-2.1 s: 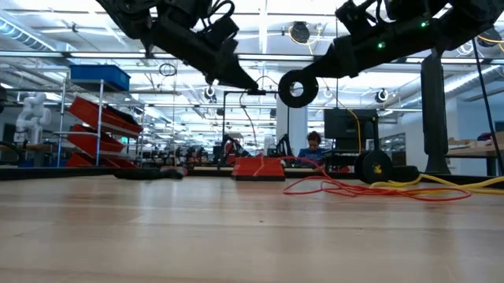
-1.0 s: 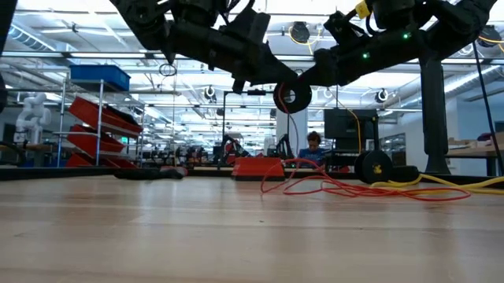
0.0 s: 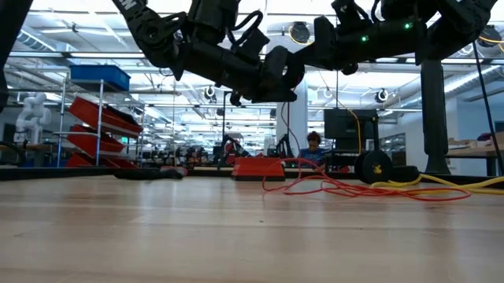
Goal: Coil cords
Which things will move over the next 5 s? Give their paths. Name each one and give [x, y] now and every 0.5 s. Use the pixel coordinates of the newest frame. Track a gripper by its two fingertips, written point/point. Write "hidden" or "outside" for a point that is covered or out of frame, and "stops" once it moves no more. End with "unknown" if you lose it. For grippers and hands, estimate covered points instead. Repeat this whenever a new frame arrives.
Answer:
black spool: [287, 72] [290, 67] [298, 47] [302, 36] [366, 122] [411, 176] stops
red cord: [348, 181] [348, 181] [348, 180] [348, 181] [357, 184] [362, 185] stops
robot's left gripper: [294, 97]/[294, 97] [285, 108]/[285, 108] [282, 112]/[283, 112] [285, 109]/[285, 109] [279, 124]/[281, 124] [267, 139]/[269, 140] [272, 139]/[274, 140] [274, 163]/[276, 164] [277, 170]/[279, 171] stops
robot's right gripper: [292, 59]/[292, 59] [297, 55]/[297, 55] [307, 30]/[307, 30] [320, 6]/[320, 6] outside [341, 57]/[341, 57] [392, 142]/[397, 141] [403, 155]/[410, 157] [406, 161]/[413, 165] [395, 156]/[401, 160] [397, 160]/[404, 164]

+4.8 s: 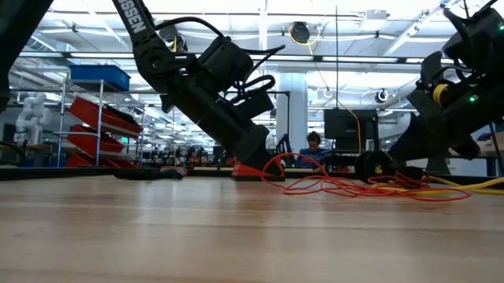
black spool: [409, 177] [413, 177] [421, 177] [419, 177] [406, 177] [404, 176] [405, 177] [404, 177] [400, 177] [394, 177] [389, 177]
robot's right gripper: [390, 153]/[396, 157] [401, 163]/[408, 168] [409, 166]/[415, 171] [413, 171]/[418, 175] [394, 149]/[395, 149] [406, 159]/[408, 163] [397, 134]/[400, 143] [419, 153]/[422, 157] [434, 162]/[437, 168] [419, 168]/[424, 174] [412, 166]/[417, 172]

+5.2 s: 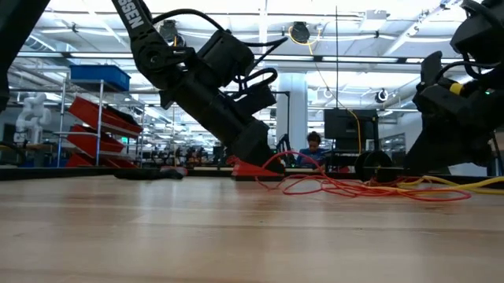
black spool: [387, 177] [373, 175] [367, 177] [362, 177] [358, 177] [356, 177] [355, 174] [354, 170] [352, 165] [352, 159] [353, 154]
robot's left gripper: [280, 169]/[281, 170] [295, 148]/[296, 150] [311, 159]/[312, 160] [329, 150]/[330, 151] [329, 163]/[331, 164] [331, 164]/[333, 166] [329, 165]/[331, 167] [328, 166]/[330, 168] [325, 166]/[327, 168] [324, 153]/[326, 154] [328, 151]/[331, 154]
robot's right gripper: [405, 165]/[411, 171] [382, 156]/[388, 162] [374, 165]/[380, 170] [364, 164]/[370, 170] [357, 164]/[364, 170] [352, 166]/[358, 172] [349, 163]/[355, 170] [344, 157]/[344, 157] [340, 147]/[340, 147] [347, 151]/[347, 151] [347, 143]/[347, 143]

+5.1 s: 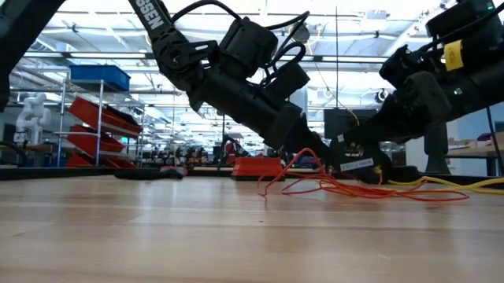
black spool: [354, 153] [348, 150] [344, 153] [338, 162] [339, 162] [340, 163] [341, 162] [341, 161] [342, 160] [342, 160] [337, 117]
robot's left gripper: [327, 151]/[331, 154] [331, 149]/[332, 150] [325, 159]/[325, 159] [323, 166]/[323, 166] [324, 166]/[324, 166] [326, 165]/[326, 165] [326, 167]/[326, 167] [327, 167]/[327, 167] [329, 165]/[329, 165] [330, 160]/[330, 160] [327, 152]/[327, 154]
robot's right gripper: [346, 138]/[346, 138] [336, 135]/[336, 135] [338, 126]/[338, 126] [357, 129]/[357, 129] [354, 141]/[353, 141] [348, 157]/[348, 157] [344, 151]/[343, 151] [341, 148]/[341, 148] [335, 142]/[335, 143] [333, 143]/[333, 143] [327, 137]/[327, 137]

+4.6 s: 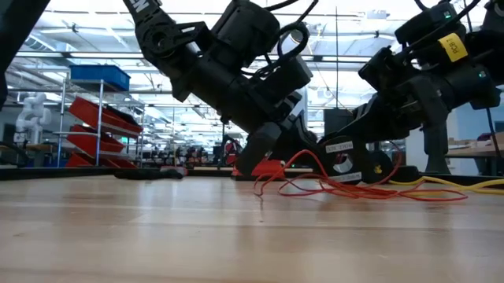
black spool: [343, 160] [336, 107] [329, 53] [323, 26] [318, 9] [318, 10] [318, 12] [318, 13] [322, 25] [322, 13] [326, 3]
red cord: [353, 183] [351, 180] [349, 177] [347, 175] [345, 174] [345, 174] [345, 174] [345, 175] [348, 175] [345, 177] [344, 177]
robot's left gripper: [331, 157]/[331, 157] [323, 148]/[323, 152] [287, 49]/[288, 51] [276, 33]/[279, 29] [296, 70]/[300, 65] [298, 75]/[302, 70] [296, 100]/[302, 96] [301, 105]/[301, 104] [336, 100]/[336, 100] [315, 132]/[315, 132] [311, 137]/[311, 137]
robot's right gripper: [332, 143]/[331, 143] [325, 131]/[325, 131] [324, 48]/[324, 48] outside outside outside outside outside [324, 13]/[324, 13] [325, 2]/[325, 2] outside

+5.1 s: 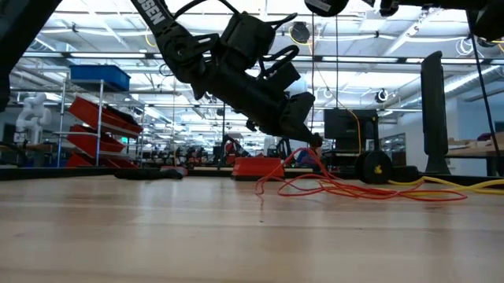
black spool: [327, 1] [319, 20] [319, 28] [312, 48] [315, 45] [322, 32] [330, 17] stops
robot's left gripper: [311, 137]/[311, 137] [315, 133]/[315, 133] [313, 138]/[313, 138] [321, 136]/[321, 136] [317, 132]/[324, 132] [308, 88]/[316, 87] [303, 71]/[312, 70] [299, 66]/[306, 67] [305, 59]/[308, 60] [302, 54]/[305, 55] [301, 59]/[307, 61]
robot's right gripper: outside [324, 9]/[324, 9] [327, 14]/[327, 14] [316, 42]/[316, 42] [321, 35]/[321, 35] [332, 22]/[332, 22] [336, 8]/[336, 8] outside stops

